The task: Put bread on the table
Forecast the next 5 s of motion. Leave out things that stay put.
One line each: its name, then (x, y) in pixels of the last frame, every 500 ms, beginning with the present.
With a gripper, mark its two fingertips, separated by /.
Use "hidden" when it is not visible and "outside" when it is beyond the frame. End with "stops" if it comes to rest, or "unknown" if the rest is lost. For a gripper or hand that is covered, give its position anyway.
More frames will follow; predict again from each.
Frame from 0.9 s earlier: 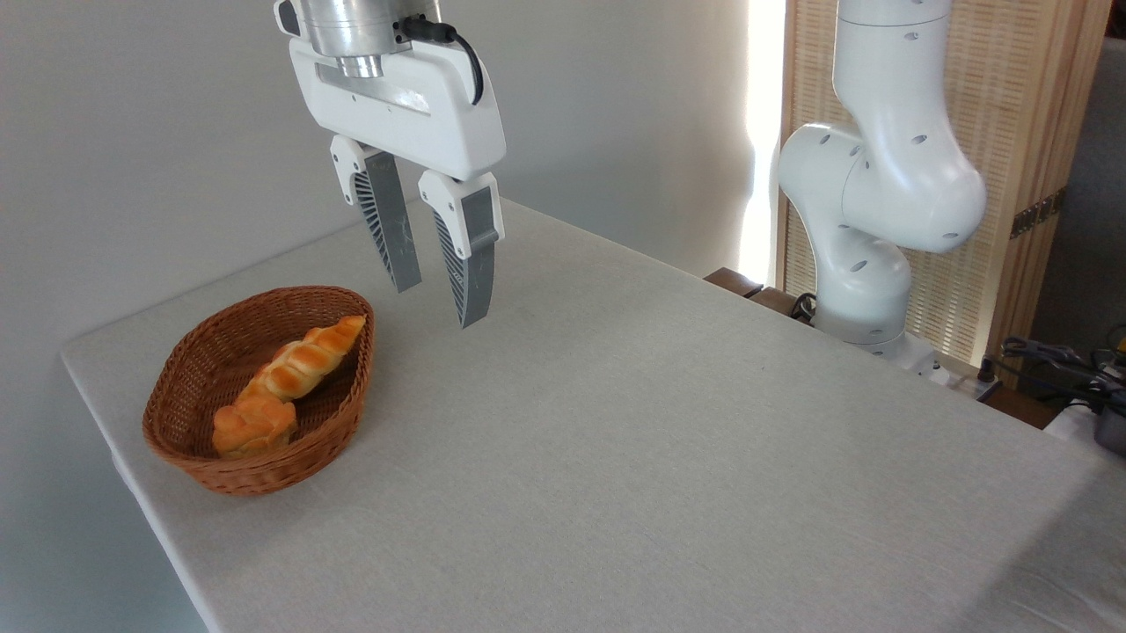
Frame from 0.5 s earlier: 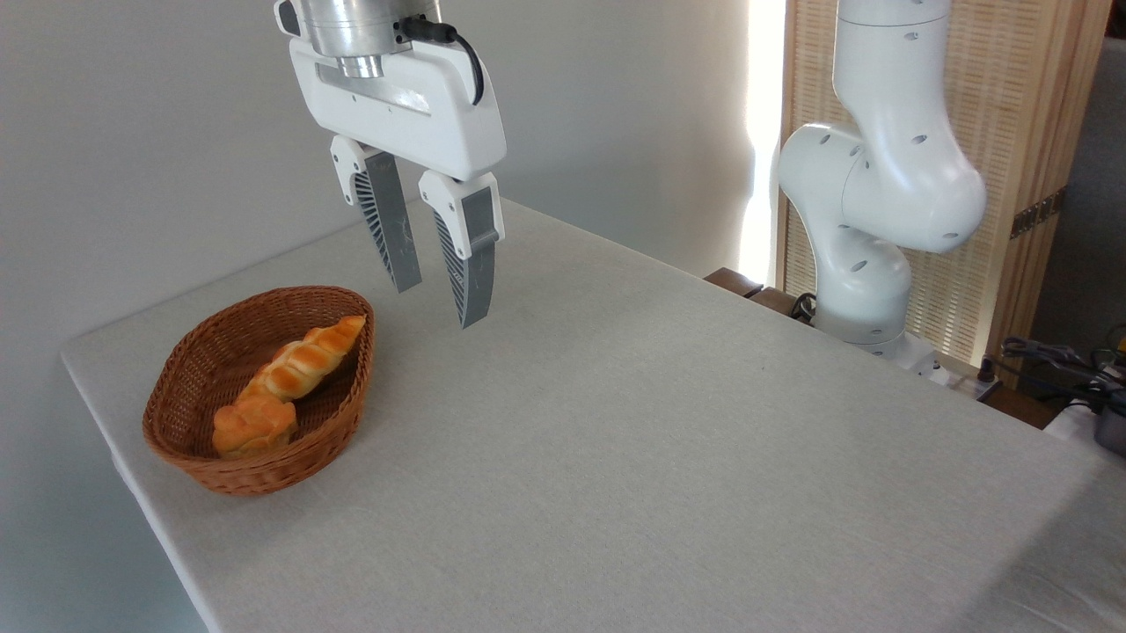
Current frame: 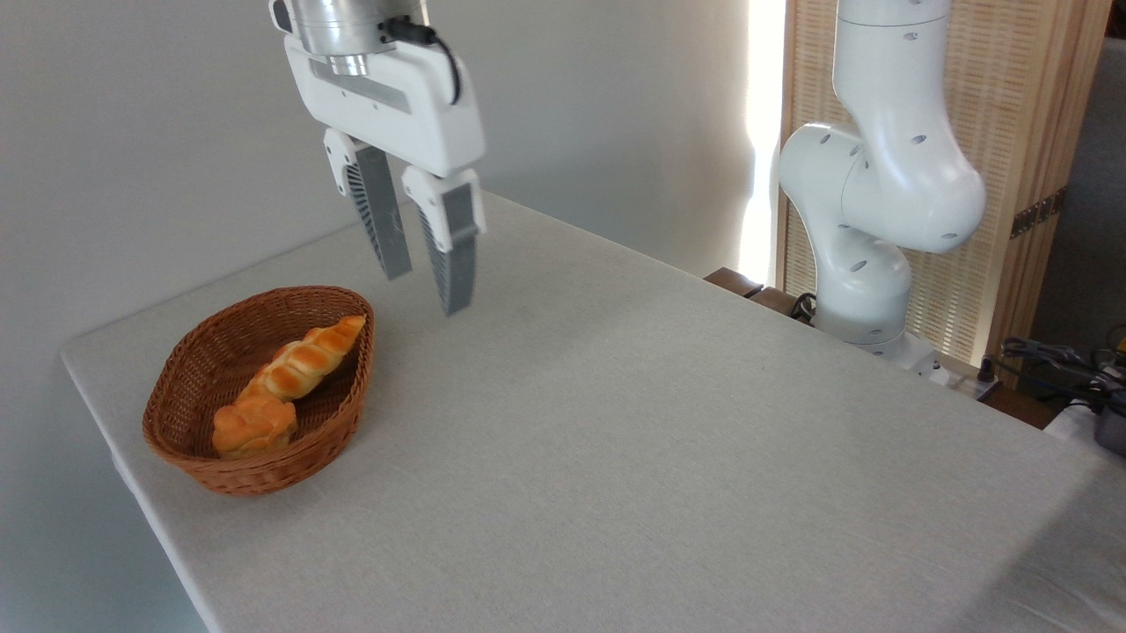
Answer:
long golden croissant bread: (301, 364) (301, 364) (301, 364) (301, 364) (301, 364) (301, 365) (302, 365) (303, 366) (284, 352) (282, 333) (387, 306)
white gripper with gray fingers: (399, 274)/(457, 311) (313, 278)/(366, 320) (281, 292)/(325, 334) (289, 312)/(323, 352) (297, 330)/(327, 369) (302, 341)/(326, 374) (304, 347)/(322, 371) (304, 350)/(320, 369) (285, 329)/(302, 348) (283, 304)/(302, 323) (386, 283)/(400, 298)

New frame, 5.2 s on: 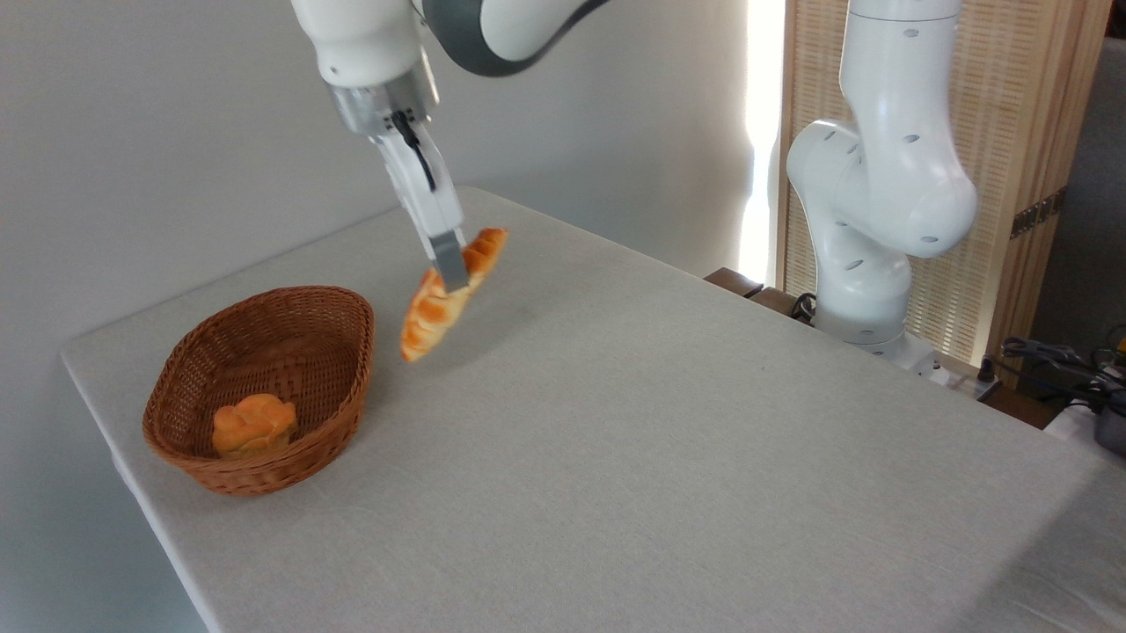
long golden croissant bread: (449, 294) (480, 329) (482, 329) (482, 327) (482, 324) (496, 331) (523, 348) stops
white gripper with gray fingers: (447, 276)/(457, 288) (477, 315)/(489, 329) (479, 311)/(496, 334) (475, 304)/(500, 341) (475, 304)/(501, 341) (472, 301)/(496, 338) (441, 286)/(471, 326) (377, 253)/(420, 302) (413, 266)/(464, 308) (423, 274)/(481, 314) (420, 274)/(477, 314)

